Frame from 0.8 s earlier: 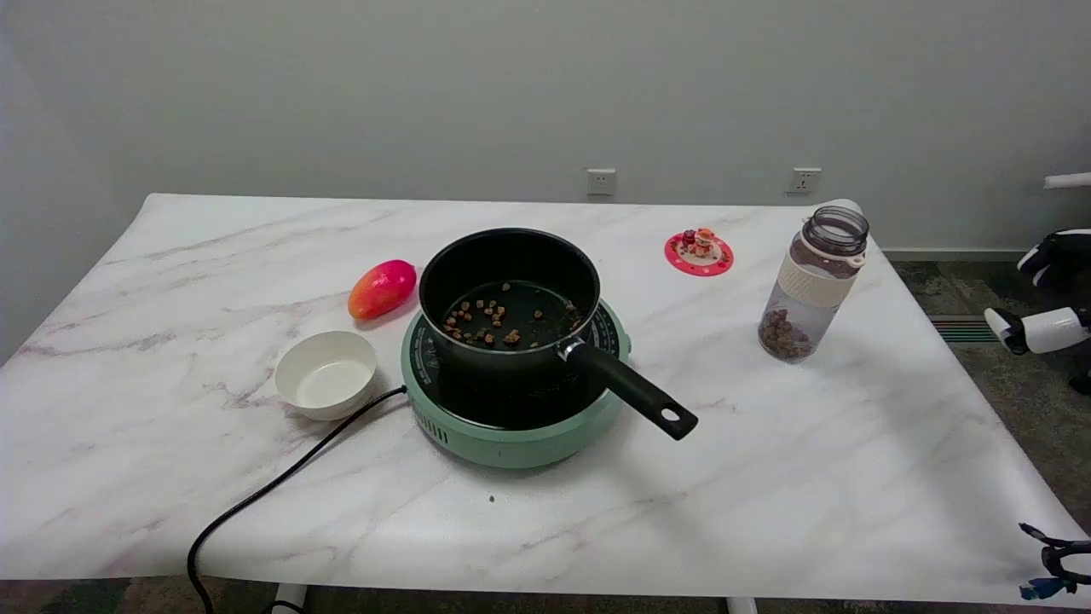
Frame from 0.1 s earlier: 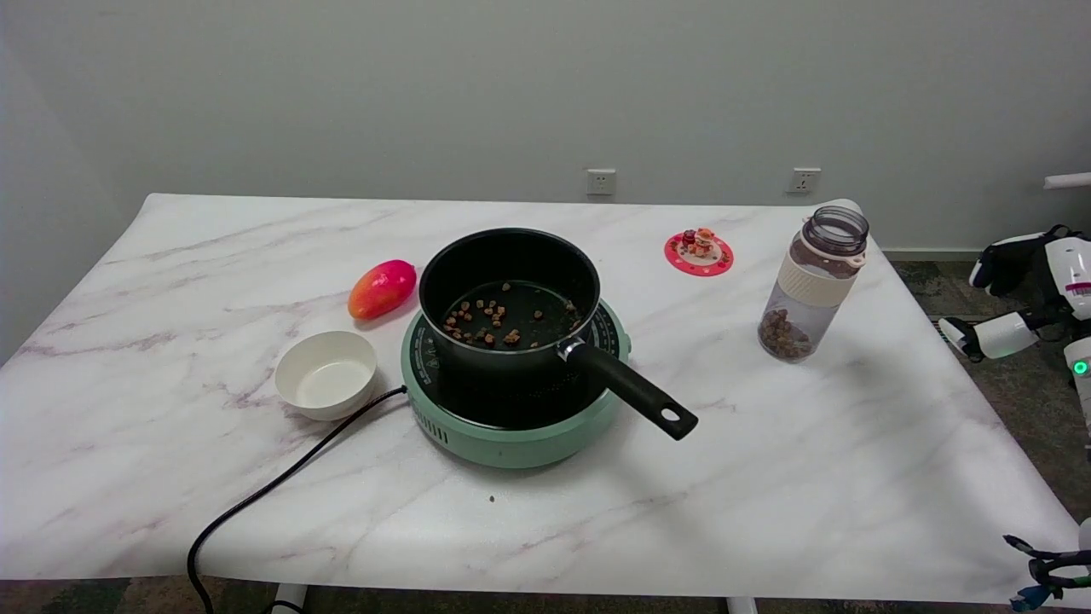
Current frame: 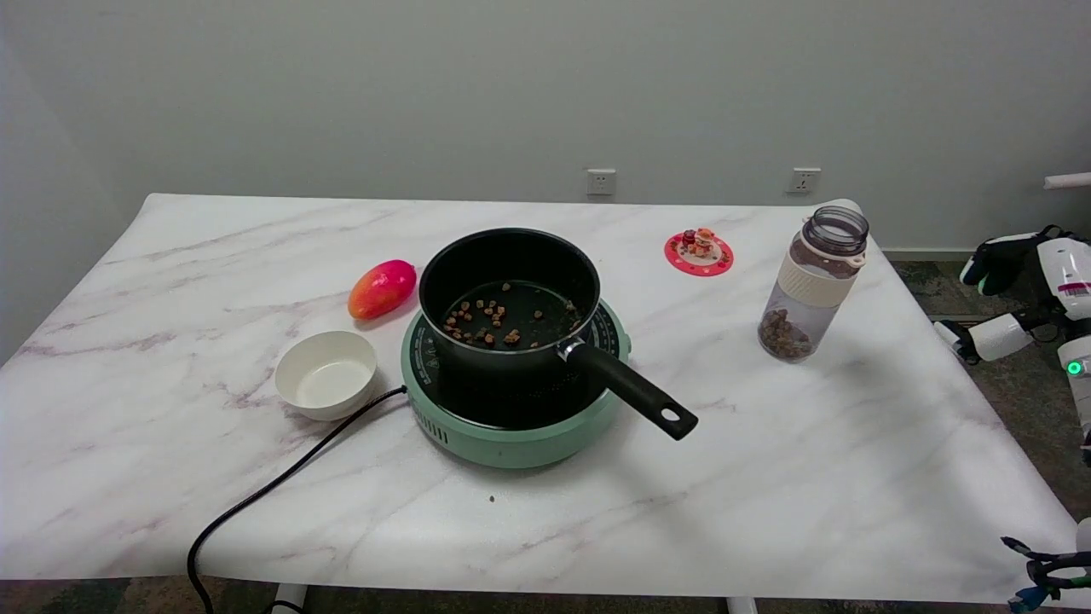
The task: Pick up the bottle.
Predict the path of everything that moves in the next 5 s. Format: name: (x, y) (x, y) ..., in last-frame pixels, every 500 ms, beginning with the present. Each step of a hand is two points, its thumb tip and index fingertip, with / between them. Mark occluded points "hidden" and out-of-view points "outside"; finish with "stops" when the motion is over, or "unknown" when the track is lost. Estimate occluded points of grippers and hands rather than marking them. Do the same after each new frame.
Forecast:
robot hand: (934, 324)/(961, 280) (921, 333)/(936, 263) (911, 343)/(946, 209) (901, 343)/(935, 206) (912, 338)/(940, 212) (933, 336)/(945, 215) (931, 337)/(926, 222) (901, 331)/(890, 227) (869, 321)/(856, 230) (836, 315)/(833, 229) (802, 312)/(813, 227)

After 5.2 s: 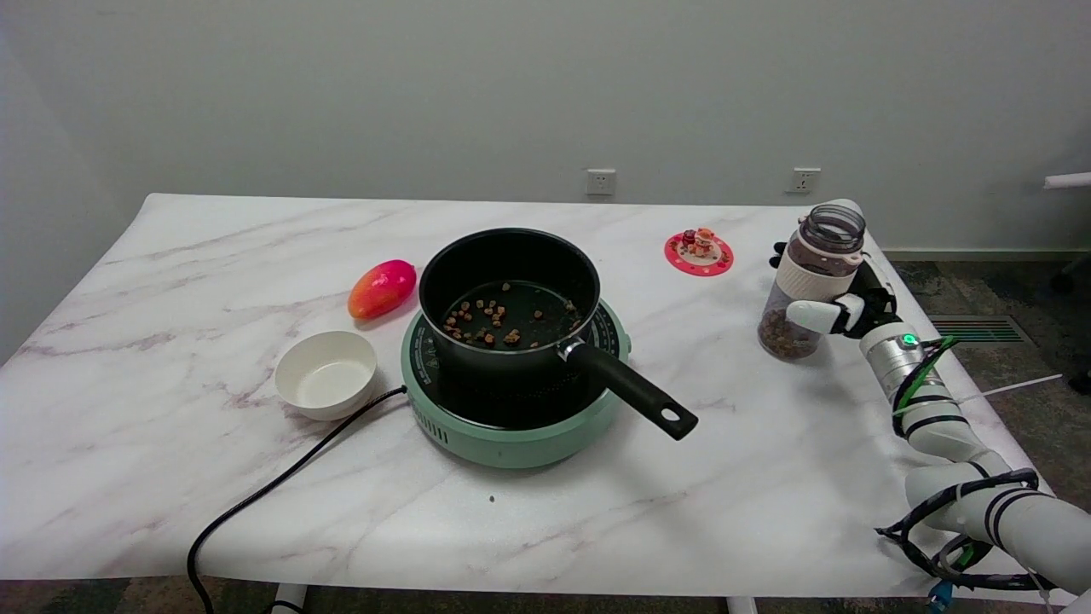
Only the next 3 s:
clear bottle with beige band: (811, 283) (810, 282) (816, 284) (827, 283) (839, 280) (842, 271) (842, 259)
robot hand: (788, 310)/(805, 227) (780, 310)/(790, 232) (785, 310)/(793, 246) (792, 312)/(805, 248) (803, 309)/(818, 246) (804, 301)/(822, 235) (803, 292)/(822, 225)

